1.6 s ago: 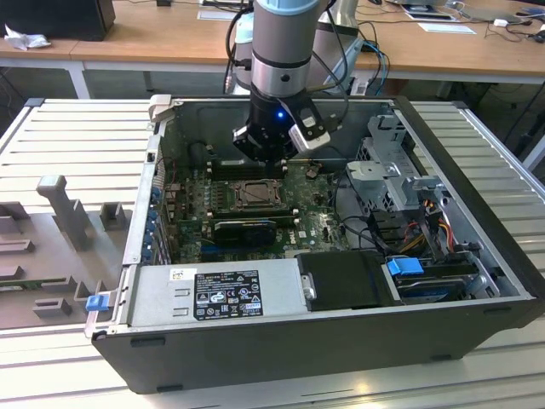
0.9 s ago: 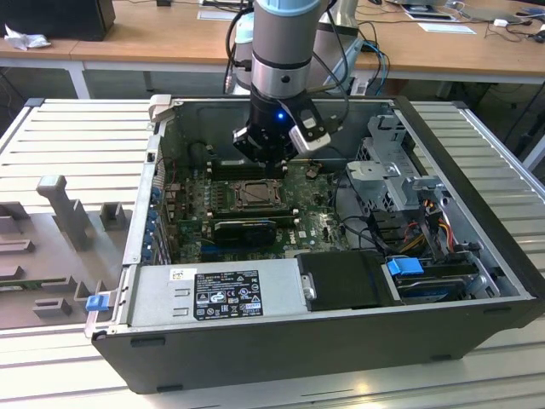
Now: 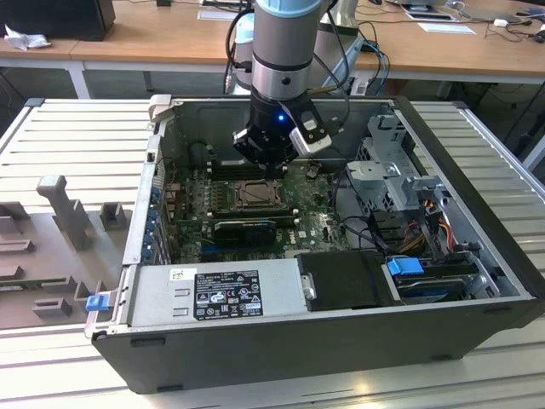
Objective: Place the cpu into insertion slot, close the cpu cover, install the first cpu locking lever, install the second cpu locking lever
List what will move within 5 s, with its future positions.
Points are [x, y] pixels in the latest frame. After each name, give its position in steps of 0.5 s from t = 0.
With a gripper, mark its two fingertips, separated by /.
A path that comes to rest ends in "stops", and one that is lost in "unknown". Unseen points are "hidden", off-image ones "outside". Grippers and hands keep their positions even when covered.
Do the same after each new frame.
gripper: [269, 178]/[269, 178] [269, 178]/[269, 178] [269, 176]/[269, 176] [269, 180]/[269, 180] [268, 185]/[268, 185] [267, 193]/[266, 193] [264, 196]/[264, 196] [260, 197]/[260, 197] [254, 198]/[253, 198] [252, 200]/[251, 200] [250, 203]/[250, 203]

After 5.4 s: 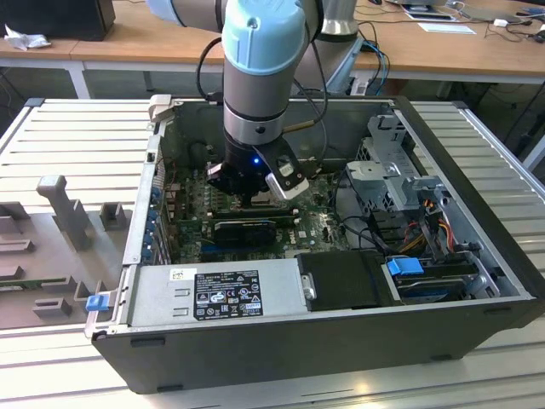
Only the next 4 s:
gripper: [246, 203]/[246, 203] [245, 205]/[245, 205] [241, 205]/[241, 205] [237, 207]/[237, 208] [236, 208]/[236, 208] [235, 208]/[235, 208] stops

